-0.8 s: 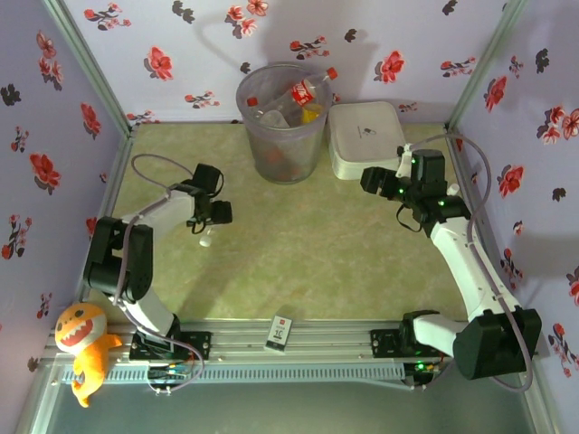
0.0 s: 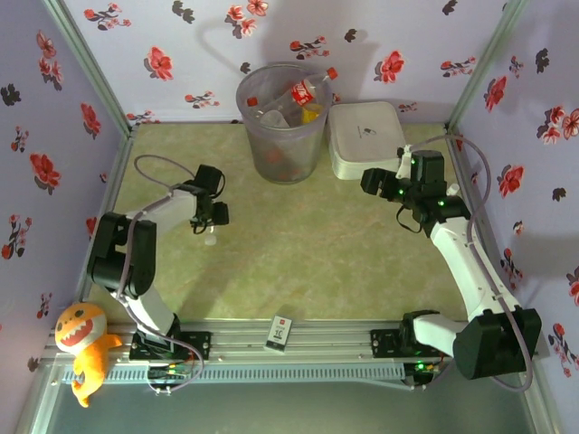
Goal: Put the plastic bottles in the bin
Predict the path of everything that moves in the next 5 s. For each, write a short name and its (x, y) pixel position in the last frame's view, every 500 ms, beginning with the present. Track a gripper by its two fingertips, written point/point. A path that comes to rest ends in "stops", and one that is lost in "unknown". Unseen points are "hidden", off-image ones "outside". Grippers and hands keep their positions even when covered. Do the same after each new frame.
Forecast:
clear plastic bottle with white cap: (210, 203) (208, 130) (231, 61) (266, 62) (270, 61) (272, 68) (275, 74) (278, 80) stops
robot's left gripper: (205, 220)/(221, 218) (200, 152)/(218, 152) (215, 84)/(233, 87) (252, 78)/(267, 83) (258, 75)/(272, 80) (254, 86)/(278, 97) (256, 85)/(284, 97) (261, 80)/(282, 88) (262, 82)/(279, 87) (256, 74)/(283, 83) (197, 100)/(234, 107)
robot's right gripper: (367, 177)/(392, 183) (365, 178)/(387, 186) (359, 173)/(379, 182) (357, 178)/(377, 187) (358, 178)/(378, 187) (359, 180)/(380, 189) (359, 181)/(380, 189) (359, 181)/(381, 189) (359, 181)/(381, 189) (359, 180)/(381, 189) (365, 179)/(393, 187)

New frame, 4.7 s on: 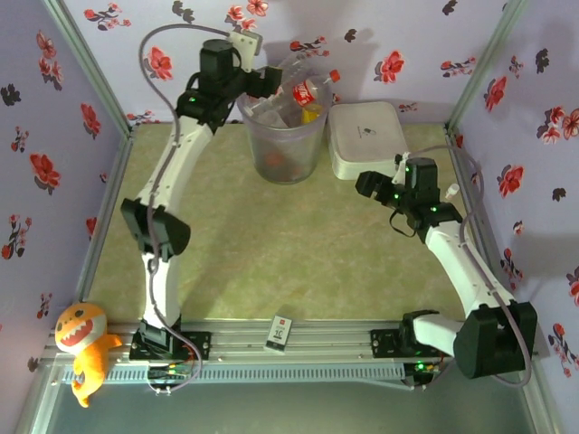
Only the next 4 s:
robot's left gripper: (244, 60)/(275, 70) (171, 154)/(209, 153) (152, 219)/(185, 209) (151, 206)/(184, 198) stops
robot's right gripper: (361, 180)/(384, 189) (373, 181)/(404, 188) (393, 206)/(425, 215) (396, 209)/(428, 218) (394, 205)/(426, 213) (394, 199)/(425, 207) stops

